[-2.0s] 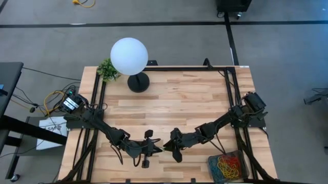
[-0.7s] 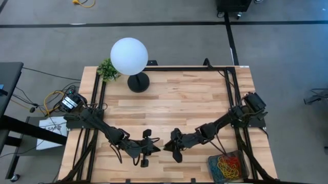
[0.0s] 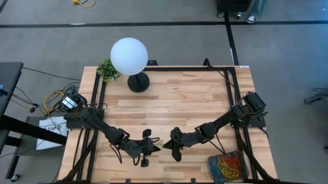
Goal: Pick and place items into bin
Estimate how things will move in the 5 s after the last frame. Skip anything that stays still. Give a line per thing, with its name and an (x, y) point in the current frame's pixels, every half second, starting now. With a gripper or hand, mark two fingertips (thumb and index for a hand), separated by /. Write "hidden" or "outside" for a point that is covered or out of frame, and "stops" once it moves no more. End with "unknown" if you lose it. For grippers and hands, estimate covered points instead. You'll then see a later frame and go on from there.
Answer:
yellow rubber band: (160, 146) (162, 147) (182, 151) (204, 159) (220, 165) (223, 164) (225, 165) (223, 165) (219, 162) stops
gray bin of colored rubber bands: (228, 167) (228, 167) (228, 167) (228, 167) (228, 167) (228, 167) (228, 167) (223, 163) (219, 160) stops
robot's left gripper: (160, 150)/(160, 150) (160, 147)/(160, 150) (158, 146)/(158, 149) (157, 146)/(157, 149) (157, 146)/(157, 149) (157, 147)/(157, 150) (157, 147)/(157, 150) (157, 147)/(157, 150) (144, 133)/(144, 136) (115, 112)/(114, 114) (110, 126)/(108, 128)
robot's right gripper: (163, 147)/(163, 147) (165, 146)/(165, 146) (188, 163)/(189, 163) (208, 153)/(208, 153) (232, 169)/(232, 169) (228, 167)/(229, 166) (223, 164)/(224, 163) (214, 158)/(215, 157) (204, 141)/(205, 140) (212, 130)/(211, 128) (211, 124)/(210, 122)

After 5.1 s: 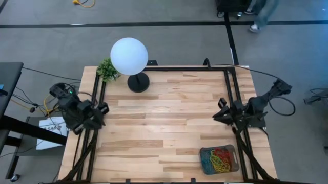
passerby's hand: outside outside outside outside (153, 27)/(157, 29) (93, 21)/(98, 23) (21, 20)/(27, 23) outside outside outside outside
robot's left gripper: (106, 125)/(104, 128) (104, 113)/(101, 116) (112, 125)/(109, 127) (116, 129)/(113, 132) (124, 124)/(123, 127) stops

